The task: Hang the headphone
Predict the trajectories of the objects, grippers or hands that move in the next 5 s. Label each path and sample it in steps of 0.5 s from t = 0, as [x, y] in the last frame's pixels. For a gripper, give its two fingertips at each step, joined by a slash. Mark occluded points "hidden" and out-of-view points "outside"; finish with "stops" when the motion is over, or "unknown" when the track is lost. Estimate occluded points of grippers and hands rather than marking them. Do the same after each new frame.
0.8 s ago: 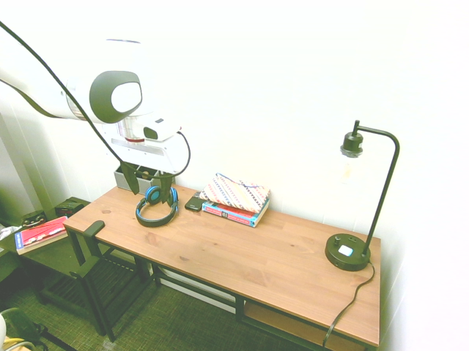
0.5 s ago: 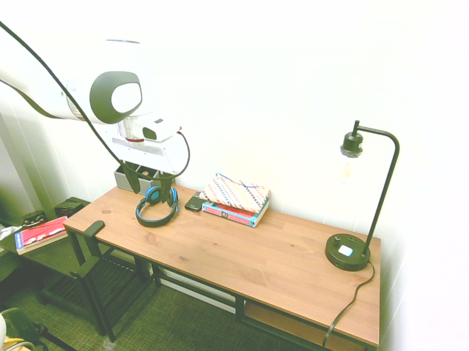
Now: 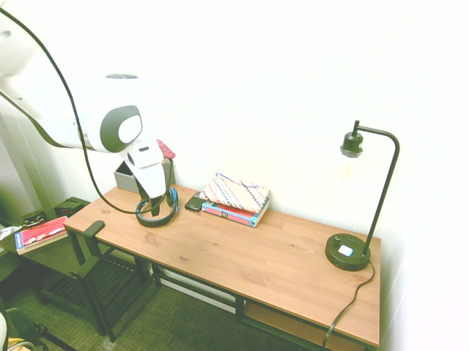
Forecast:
black and blue headphones: [157, 206] [157, 206] [157, 206] [157, 206] [155, 205] [132, 201] [103, 209] [80, 231] [57, 252] [61, 265] [71, 274]
gripper: [156, 214]/[146, 198] [153, 224]/[148, 207] [155, 229]/[150, 212] [155, 227]/[152, 217] [156, 224]/[155, 222] [148, 209]/[147, 208] [105, 212]/[104, 212] [81, 221]/[80, 221] [81, 248]/[80, 248] [88, 264]/[87, 264] [92, 264]/[90, 264]

